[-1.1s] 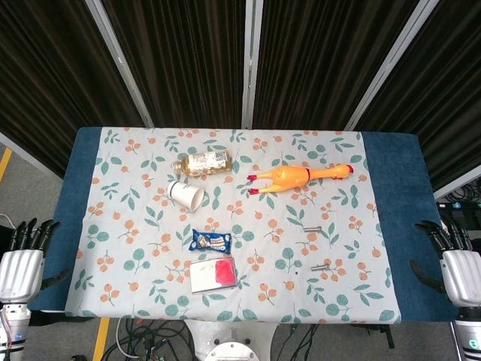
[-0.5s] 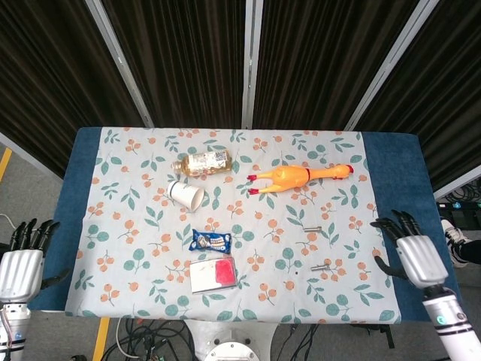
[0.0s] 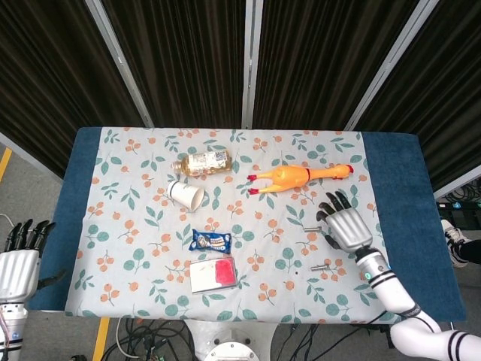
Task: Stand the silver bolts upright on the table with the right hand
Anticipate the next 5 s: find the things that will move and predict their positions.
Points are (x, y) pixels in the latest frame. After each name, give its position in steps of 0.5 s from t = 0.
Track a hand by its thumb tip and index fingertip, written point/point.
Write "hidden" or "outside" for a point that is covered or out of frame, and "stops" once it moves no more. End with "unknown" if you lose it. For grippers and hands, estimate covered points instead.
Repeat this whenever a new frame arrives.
silver bolt: (313, 229) (313, 229) (313, 229) (309, 226) (298, 222) (292, 221) stops
right robot hand: (326, 235)/(318, 220) (310, 232)/(304, 224) (309, 235)/(305, 229) (304, 231)/(301, 226) (294, 227)/(291, 222) (290, 224)/(288, 220) (292, 224)/(287, 217) (307, 230)/(295, 216) (314, 267)/(307, 259) (316, 270)/(310, 263) (316, 272)/(311, 266)

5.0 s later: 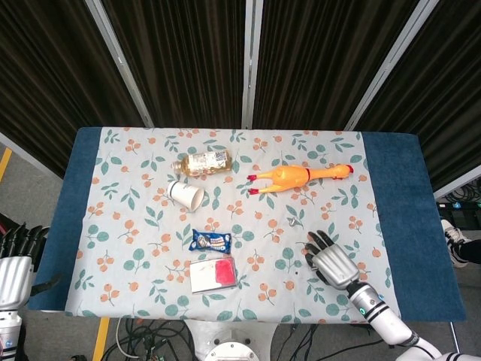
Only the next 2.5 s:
silver bolt: (321, 268) (318, 264) (308, 262) (302, 264) stops
right robot hand: (316, 272)/(311, 266) (314, 268)/(310, 264) (306, 266)/(303, 262) (302, 267)/(298, 261) (303, 268)/(296, 261) (308, 268)/(297, 255)

